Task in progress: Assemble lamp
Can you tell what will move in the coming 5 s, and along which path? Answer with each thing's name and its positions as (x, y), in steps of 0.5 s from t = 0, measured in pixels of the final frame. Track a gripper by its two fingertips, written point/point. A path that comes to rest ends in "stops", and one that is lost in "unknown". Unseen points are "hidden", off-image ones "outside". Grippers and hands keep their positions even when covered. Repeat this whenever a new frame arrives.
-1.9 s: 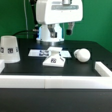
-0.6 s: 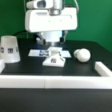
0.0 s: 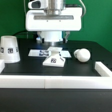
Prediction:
white lamp base: (54, 58) (54, 58) (54, 58) (54, 58) (54, 58) (60, 61) (67, 65) (79, 69) (90, 73) (93, 73) (93, 73)
gripper: (44, 43)/(63, 43) (46, 44)/(63, 44) (47, 47)/(64, 47) (46, 51)/(63, 52) (48, 52)/(61, 52) (48, 52)/(61, 52) (58, 58)/(73, 57) (72, 63)/(87, 62) (86, 67)/(103, 65) (87, 67)/(104, 66) (83, 64)/(104, 62)

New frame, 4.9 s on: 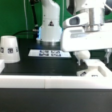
white light bulb: (82, 55) (82, 55) (82, 55) (82, 55) (82, 55) (82, 55) (82, 55) (82, 55) (83, 55) (82, 55) (79, 47)
gripper: (84, 67)/(105, 65) (78, 48)/(97, 47) (76, 48)/(92, 47) (76, 49)/(92, 48) (76, 49)/(92, 46) (79, 49)/(94, 46) (76, 51)/(90, 49) (77, 54)/(91, 52) (76, 57)/(90, 55) (76, 57)/(88, 55) (73, 50)/(85, 47)

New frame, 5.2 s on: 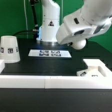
white light bulb: (78, 43) (77, 43) (77, 32) (78, 34) (81, 32) (89, 34) (90, 35) (93, 37) (97, 38) (98, 41) (97, 44)
gripper: (71, 45)/(83, 42) (70, 46)/(83, 42) (70, 33)/(85, 31) (70, 32)/(85, 31) (72, 28)/(87, 29) (81, 31)/(96, 31) (82, 32)/(97, 33) (87, 33)/(102, 34) (90, 33)/(104, 35) (91, 36)/(104, 37) (90, 40)/(103, 41)

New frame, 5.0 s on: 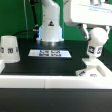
white lamp base: (91, 72) (90, 73) (88, 73) (88, 73) (88, 73) (88, 73) (88, 73) (88, 73) (91, 73) (92, 73) (93, 73)
white light bulb: (97, 44) (94, 46) (92, 47) (90, 47) (89, 47) (91, 47) (91, 47) (89, 47) (91, 47) (92, 47) (93, 48)
gripper: (90, 40)/(103, 41) (86, 43)/(100, 44) (84, 42)/(100, 44) (81, 41)/(99, 43) (82, 35)/(99, 37) (84, 40)/(101, 39) (84, 43)/(100, 41) (84, 43)/(98, 42) (84, 43)/(101, 42) (83, 43)/(102, 42) (82, 43)/(100, 42)

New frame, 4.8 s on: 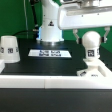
white light bulb: (92, 48) (94, 47) (96, 48) (97, 49) (97, 49) (97, 49) (97, 49) (96, 49) (95, 49) (95, 49) (95, 47)
gripper: (82, 43)/(101, 42) (84, 43)/(100, 43) (88, 44)/(100, 45) (89, 45)/(102, 46) (88, 46)/(110, 45) (87, 46)/(110, 44) (90, 46)/(108, 45) (93, 46)/(104, 45) (94, 46)/(100, 45) (94, 46)/(100, 45) (91, 44)/(106, 44)

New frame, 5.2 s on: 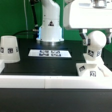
white lamp base: (92, 69) (91, 69) (91, 70) (92, 73) (92, 73) (92, 73) (92, 73) (91, 73) (89, 73) (88, 73) (88, 73)
white light bulb: (95, 46) (94, 46) (93, 46) (93, 48) (94, 49) (94, 49) (94, 49) (93, 49) (92, 49) (91, 49) (90, 49)
gripper: (90, 45)/(105, 44) (85, 44)/(104, 44) (85, 43)/(105, 42) (82, 45)/(100, 42) (80, 45)/(102, 42) (85, 42)/(109, 40) (85, 42)/(106, 41) (88, 41)/(106, 40) (92, 41)/(104, 41) (99, 41)/(102, 41) (94, 43)/(88, 43)

